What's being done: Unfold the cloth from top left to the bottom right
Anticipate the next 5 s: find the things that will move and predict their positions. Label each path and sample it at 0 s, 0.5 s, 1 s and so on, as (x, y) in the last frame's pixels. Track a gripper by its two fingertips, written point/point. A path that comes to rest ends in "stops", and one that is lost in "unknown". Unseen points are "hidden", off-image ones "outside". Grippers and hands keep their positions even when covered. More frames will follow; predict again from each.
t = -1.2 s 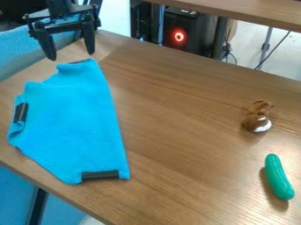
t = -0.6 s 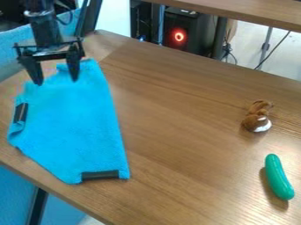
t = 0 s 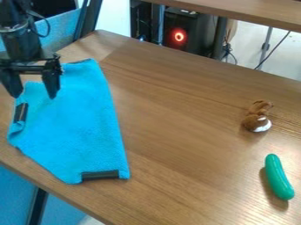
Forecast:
blue cloth with black tape: (72, 124) (72, 124) (70, 124) (68, 124) (66, 124) (63, 125) (65, 126) (69, 125) (74, 123) (87, 115) (99, 112)
black robot gripper: (16, 97)/(52, 99) (1, 108)/(34, 112) (7, 112)/(32, 113) (13, 115)/(30, 115) (18, 117)/(27, 116) (18, 115)/(24, 115) (27, 108)/(33, 108) (61, 99)/(67, 99) (94, 91)/(101, 91) (132, 109)/(138, 110) (161, 102)/(167, 102)

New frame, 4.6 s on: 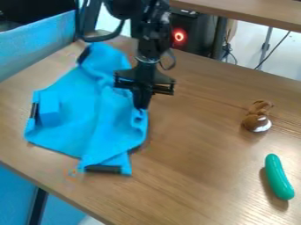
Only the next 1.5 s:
blue cloth with black tape: (90, 113) (102, 112) (117, 115) (132, 117)
blue block: (49, 108) (52, 107) (60, 107) (68, 106)
black robot gripper: (138, 109)/(144, 110) (163, 101)/(170, 101) (176, 97)/(186, 96) (189, 94)/(202, 91)

